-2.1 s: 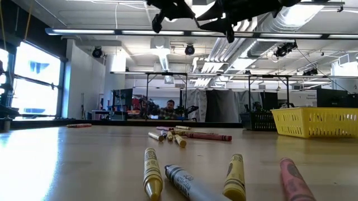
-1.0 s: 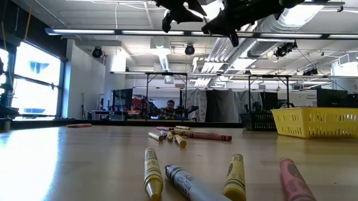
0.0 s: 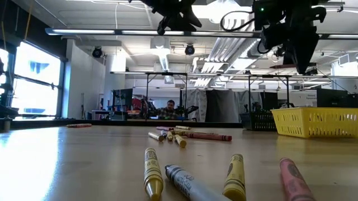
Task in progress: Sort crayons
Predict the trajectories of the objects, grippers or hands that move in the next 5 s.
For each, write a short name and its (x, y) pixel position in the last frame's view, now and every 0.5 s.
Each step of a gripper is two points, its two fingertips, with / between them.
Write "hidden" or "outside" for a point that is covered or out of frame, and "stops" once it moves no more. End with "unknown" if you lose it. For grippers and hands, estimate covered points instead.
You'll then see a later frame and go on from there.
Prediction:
yellow crayon: (183, 128) (183, 128) (183, 128) (183, 128) (183, 128) (183, 128) (183, 128) (183, 128) (183, 128) (187, 126) (200, 117)
robot's left gripper: (197, 29)/(201, 26) (176, 25)/(180, 22) (163, 22)/(167, 19) (139, 67)/(143, 67) (141, 68)/(144, 68) (128, 49)/(131, 48) (113, 22)/(117, 21) (113, 22)/(117, 20) (113, 22)/(117, 20) (114, 21)/(118, 19) (115, 18)/(119, 16)
robot's right gripper: (303, 73)/(302, 73) (331, 108)/(331, 108) (312, 108)/(312, 109) (249, 68)/(249, 70) (219, 83)/(221, 85) (192, 106)/(196, 108) (181, 120)/(186, 120) (182, 122)/(188, 123) (181, 127)/(187, 128) (186, 129)/(189, 129) (209, 129)/(209, 129)

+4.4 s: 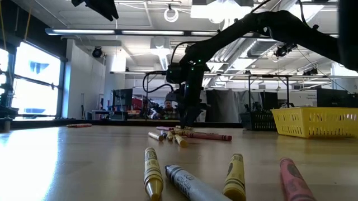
yellow crayon: (184, 128) (197, 119) (211, 111) (234, 87) (264, 107) hidden hidden hidden hidden hidden hidden
robot's left gripper: (114, 21)/(118, 19) (115, 18)/(119, 16) (113, 18)/(117, 16) (113, 18)/(117, 16) (118, 11)/(123, 9) (129, 17)/(134, 15) (101, 36)/(107, 36) (77, 35)/(80, 34) (69, 36)/(72, 35) (77, 34)/(80, 33) (78, 33)/(81, 32)
robot's right gripper: (184, 128)/(188, 129) (206, 129)/(206, 129) (214, 110)/(214, 110) (241, 84)/(241, 84) (266, 109)/(266, 109) (267, 112)/(268, 112) (257, 100)/(260, 101) (209, 86)/(214, 88) (176, 100)/(182, 102) (170, 117)/(177, 118) (173, 124)/(179, 125)

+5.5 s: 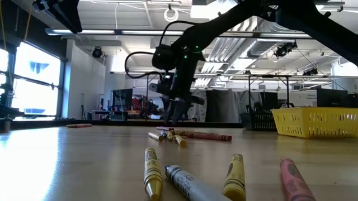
dark pink crayon: (166, 128) (168, 128) (170, 128) (174, 127) (191, 109) (231, 82) (292, 93) (315, 108) hidden hidden hidden
robot's left gripper: (78, 33)/(81, 32) (78, 33)/(81, 32) (78, 33)/(81, 32) (78, 33)/(81, 32) (77, 33)/(80, 33) (76, 34)/(79, 33) (80, 32)/(83, 32) (81, 32)/(84, 31) (82, 31)/(85, 31) (89, 28)/(92, 27) (90, 28)/(93, 27)
robot's right gripper: (167, 122)/(173, 123) (166, 128)/(172, 129) (167, 129)/(172, 129) (176, 130)/(177, 130) (185, 106)/(185, 106) (222, 71)/(223, 71) (301, 100)/(302, 101) (308, 106)/(310, 107) (267, 83)/(271, 86) (194, 84)/(199, 87) (165, 108)/(172, 110)

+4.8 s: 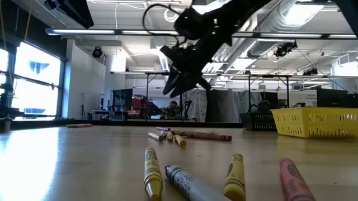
light pink crayon: (163, 129) (163, 129) (163, 129) (167, 129) (173, 129) (187, 117) (207, 96) (266, 92) hidden hidden hidden
robot's right gripper: (166, 94)/(171, 97) (160, 112)/(169, 114) (162, 125)/(170, 126) (168, 127)/(175, 128) (177, 131)/(183, 131) (181, 130)/(182, 131) (207, 100)/(207, 100) (267, 93)/(267, 93) (331, 112)/(331, 112) (337, 115)/(335, 115) (264, 72)/(265, 74)

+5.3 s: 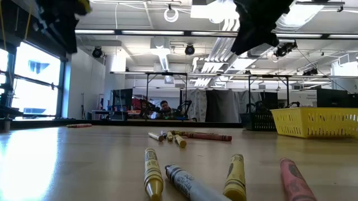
yellow crayon: hidden hidden hidden hidden hidden (8, 112) (93, 71) (173, 22) (212, 21) (221, 19) (222, 19)
robot's left gripper: (74, 53)/(77, 52) (1, 88)/(1, 83) outside outside outside outside (95, 74)/(95, 74) (169, 19)/(170, 19) (208, 16)/(208, 16) (220, 14)/(220, 14) (220, 13)/(220, 13)
robot's right gripper: (233, 52)/(236, 55) (225, 69)/(228, 71) (228, 83)/(230, 85) (231, 85)/(232, 87) (232, 85)/(233, 87) (235, 83)/(235, 84) (264, 52)/(265, 53) (259, 26)/(261, 29) (244, 11)/(247, 17) (226, 16)/(231, 24) (214, 13)/(219, 21)

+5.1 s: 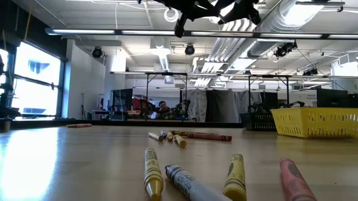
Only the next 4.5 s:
yellow crayon: (222, 18) (223, 19) (235, 17) (260, 61) (267, 99) hidden hidden hidden hidden hidden
robot's left gripper: (220, 13)/(220, 13) (220, 14)/(220, 14) (221, 13)/(222, 10) (227, 6)/outside (228, 2)/outside outside (166, 43)/(169, 37) (148, 83)/(154, 80) (154, 118)/(162, 115) (159, 124)/(172, 119)
robot's right gripper: (213, 15)/(218, 23) (214, 22)/(215, 23) (220, 19)/(221, 19) (260, 61)/(260, 61) (267, 99)/(267, 100) (261, 104)/(264, 105) (250, 66)/(252, 73) (259, 62)/(259, 68) (263, 63)/(261, 69) (265, 63)/(263, 69)

